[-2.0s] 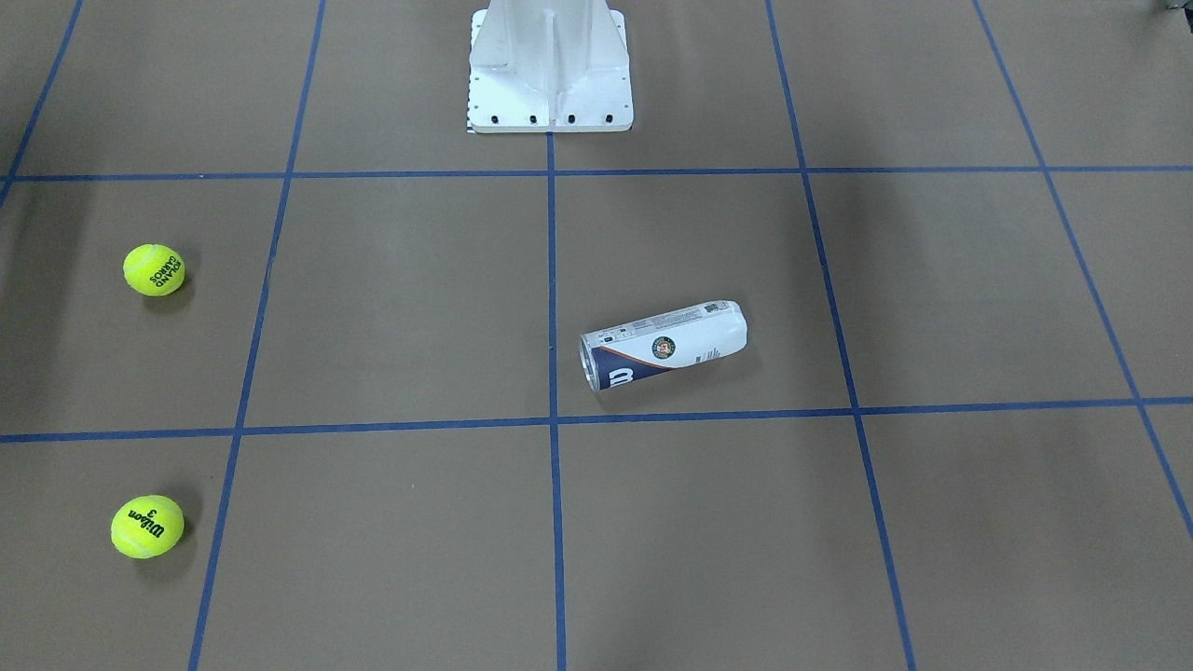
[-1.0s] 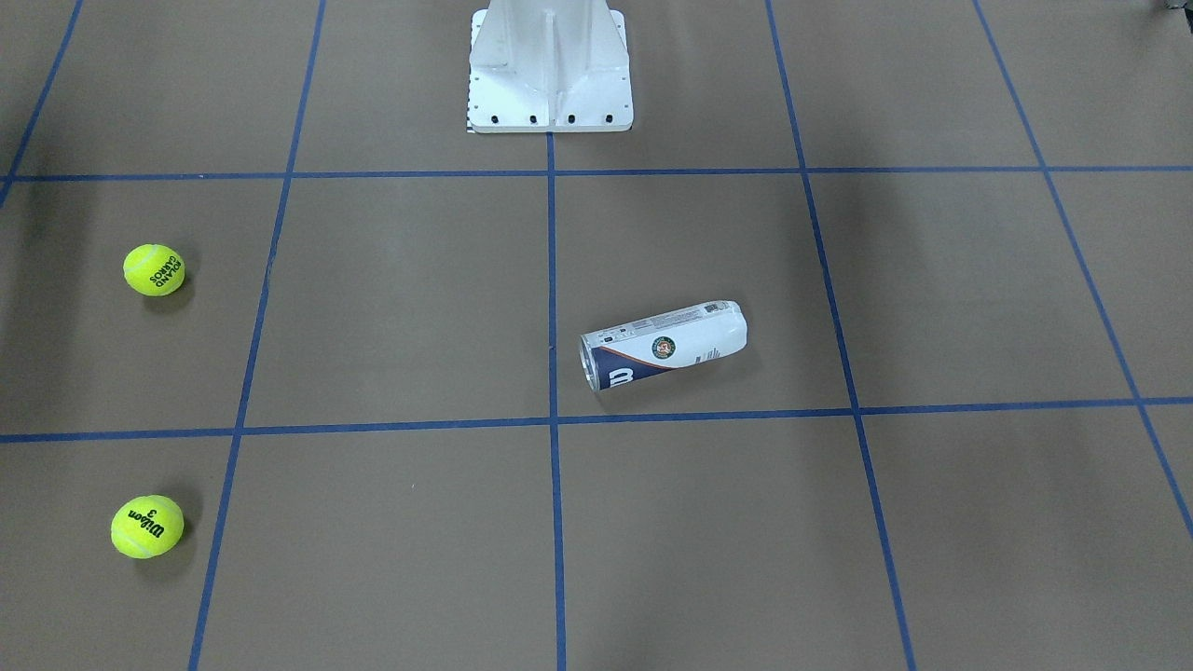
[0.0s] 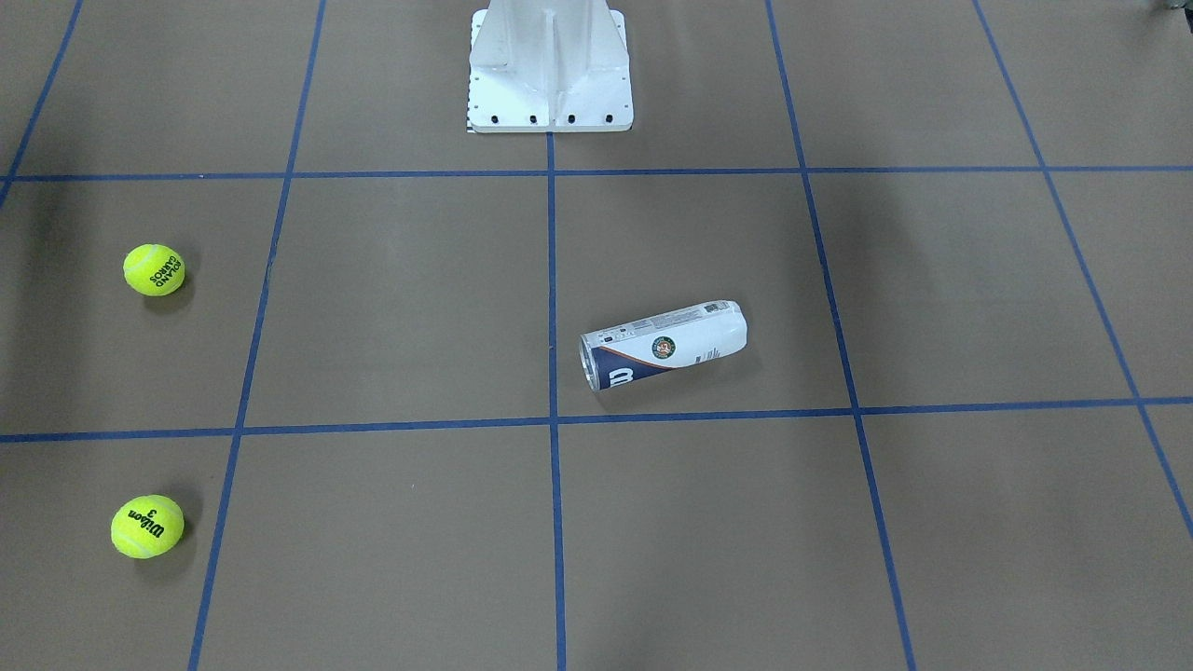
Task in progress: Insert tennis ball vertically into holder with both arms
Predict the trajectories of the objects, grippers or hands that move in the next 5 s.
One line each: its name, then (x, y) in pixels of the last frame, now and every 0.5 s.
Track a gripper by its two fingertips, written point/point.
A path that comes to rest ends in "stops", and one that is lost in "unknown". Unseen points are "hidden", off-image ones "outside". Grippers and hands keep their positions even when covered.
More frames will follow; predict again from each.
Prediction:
robot's left gripper: outside outside (1145, 402)/(1059, 354) (882, 406)/(821, 339) (693, 358)/(657, 293) (632, 341)/(605, 278) (618, 371)/(596, 311) (611, 377)/(592, 320) (611, 386)/(593, 329) stops

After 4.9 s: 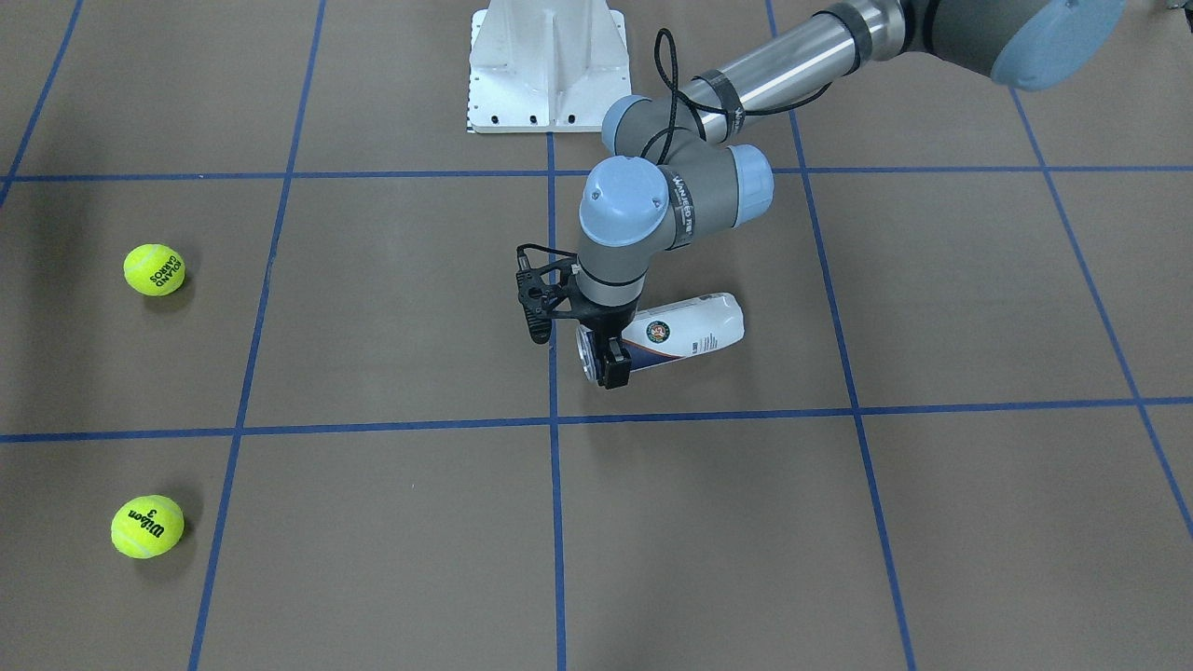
tennis ball can: (662, 337) (659, 335) (655, 333) (643, 330) (572, 314) (506, 300) (478, 300) (487, 288) (509, 276) (524, 276) (530, 277)
robot's left gripper: (604, 383)/(587, 327) (598, 388)/(582, 333) (596, 389)/(583, 342) (580, 383)/(567, 337) (523, 375)/(508, 323) (434, 332)/(413, 274) (408, 320)/(383, 256) (468, 314)/(443, 252) (492, 279)/(466, 221) (513, 286)/(487, 231) (518, 287)/(494, 236)

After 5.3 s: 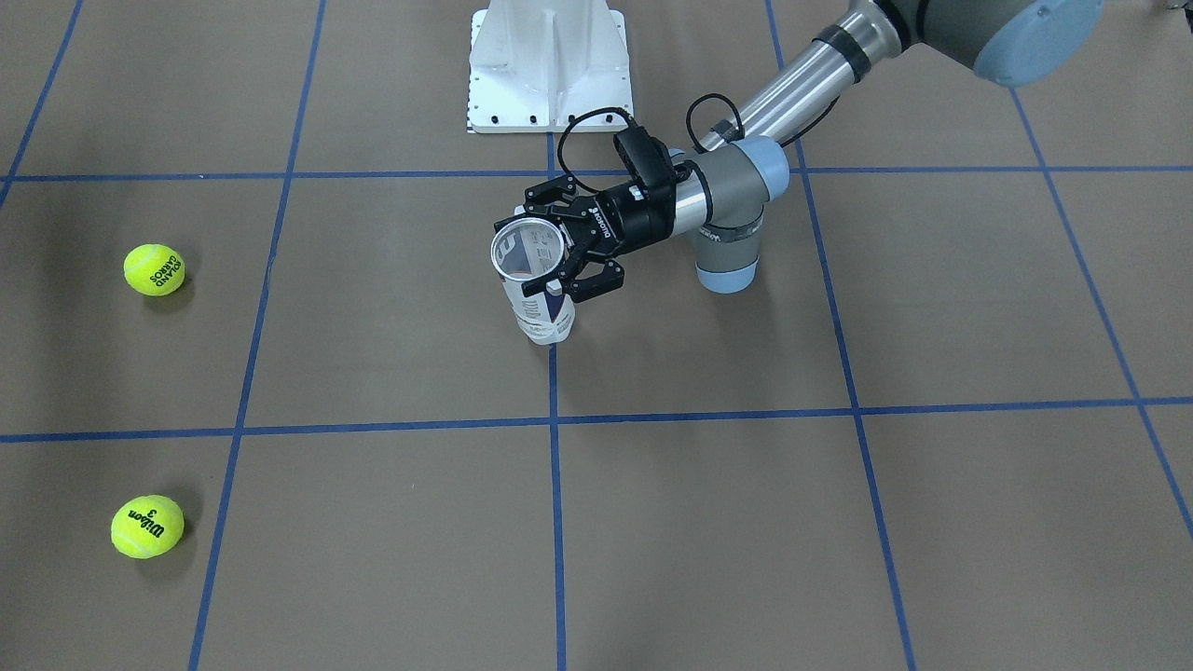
yellow Roland Garros tennis ball: (155, 270) (155, 270) (155, 270) (155, 270) (155, 270) (154, 270) (154, 270) (153, 270) (175, 270) (215, 269) (271, 241)
robot's right gripper: outside outside (100, 234)/(17, 229) (129, 225)/(54, 225) (159, 248)/(89, 248) (173, 259)/(104, 259) (183, 266)/(116, 268) (183, 270)/(128, 272) (196, 268)/(149, 272) (243, 267)/(195, 275) (323, 241)/(269, 245)

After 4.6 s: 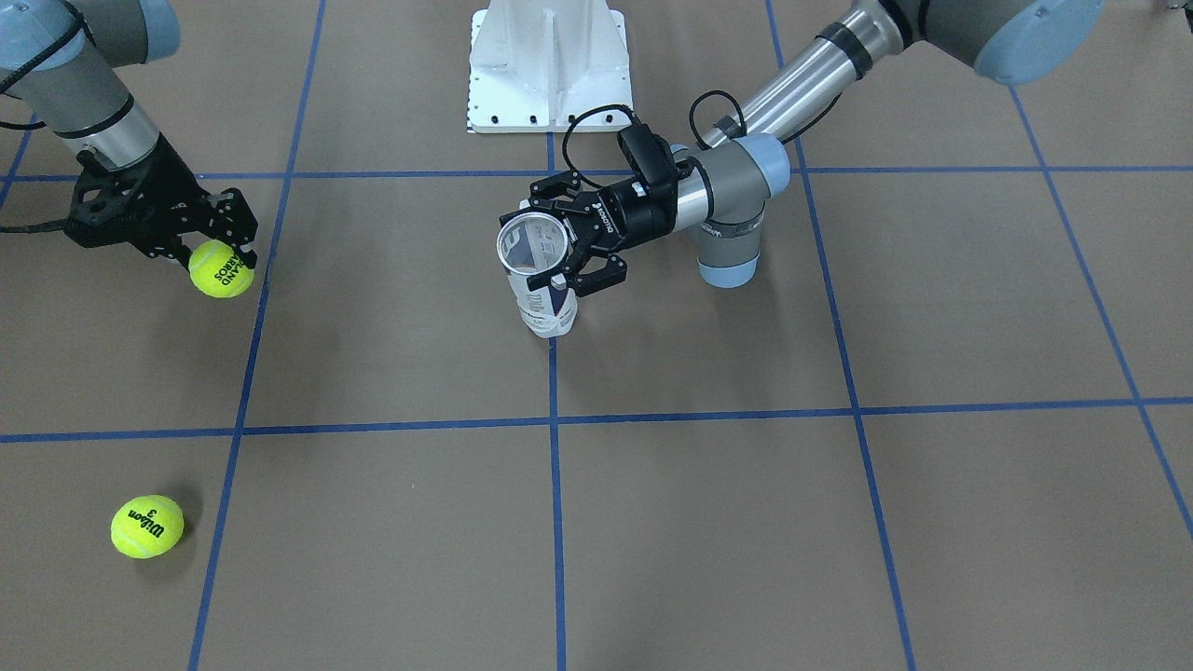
yellow Roland Garros tennis ball: (222, 268) (282, 235) (341, 202) (399, 172) (442, 165) (487, 181) (521, 204) (530, 216) hidden hidden hidden
robot's right gripper: (255, 266)/(206, 274) (335, 235)/(280, 238) (382, 205)/(326, 208) (435, 174)/(378, 178) (477, 166)/(419, 168) (523, 184)/(463, 183) (558, 212)/(499, 207) (565, 219)/(507, 214) (580, 215)/(498, 208) (583, 210)/(500, 204) (546, 226)/(462, 223)

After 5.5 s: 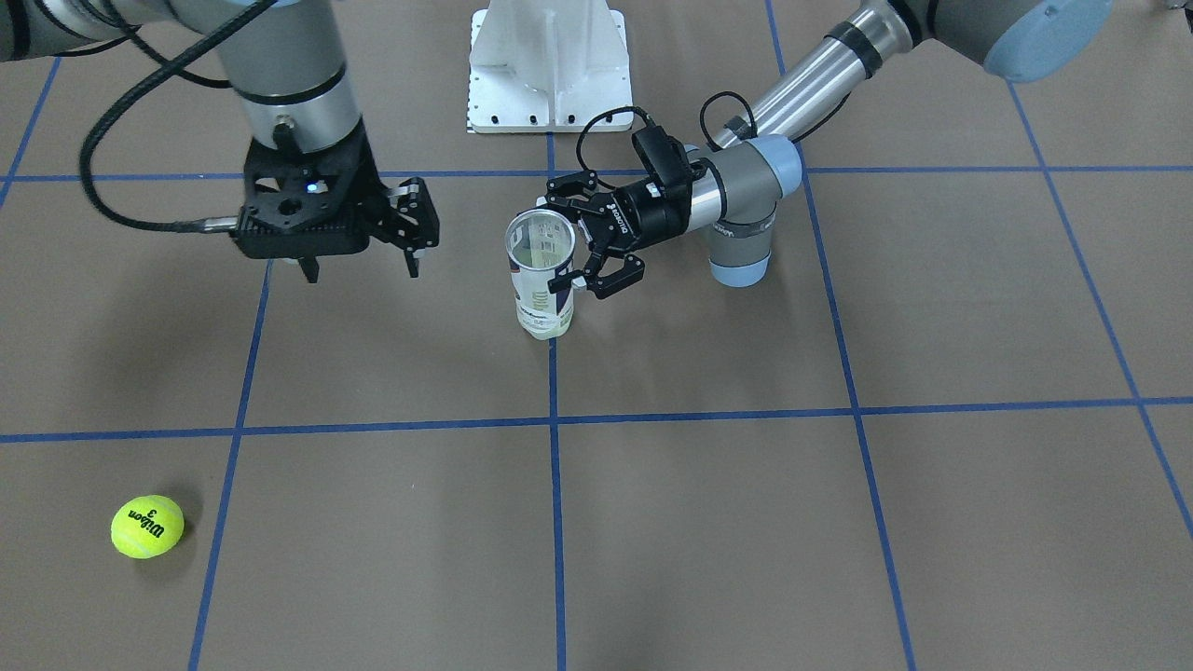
yellow Wilson tennis ball: (147, 526) (147, 526) (147, 526) (147, 526) (147, 526) (170, 522) (204, 517) (273, 469) (379, 374) (441, 335) (503, 296)
robot's right gripper: (415, 274)/(323, 279) (239, 371)/(135, 386) (158, 535)/(63, 555) (158, 548)/(70, 566) (186, 532)/(102, 549) (185, 527)/(108, 542) (207, 530)/(148, 541) (314, 492)/(258, 497) (428, 364)/(371, 366) (552, 265)/(493, 265) (577, 210)/(516, 209)

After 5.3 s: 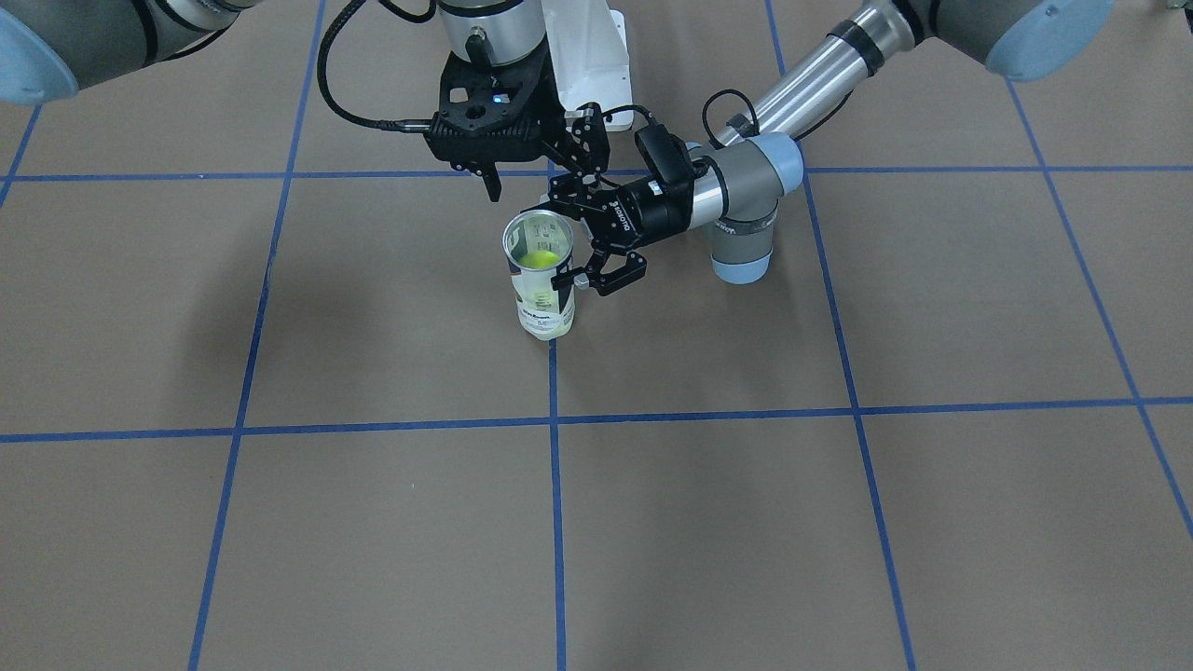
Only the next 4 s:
robot's left gripper: (549, 282)/(521, 222) (548, 281)/(520, 221) (544, 272)/(516, 211) (535, 247)/(508, 184) (562, 251)/(529, 185) (753, 341)/(693, 276) (997, 434)/(908, 379) outside/(1156, 426) outside
robot's right gripper: (579, 203)/(504, 202) (578, 199)/(495, 198) (506, 243)/(421, 244) (336, 308)/(241, 319) (165, 379)/(58, 393) outside outside outside outside

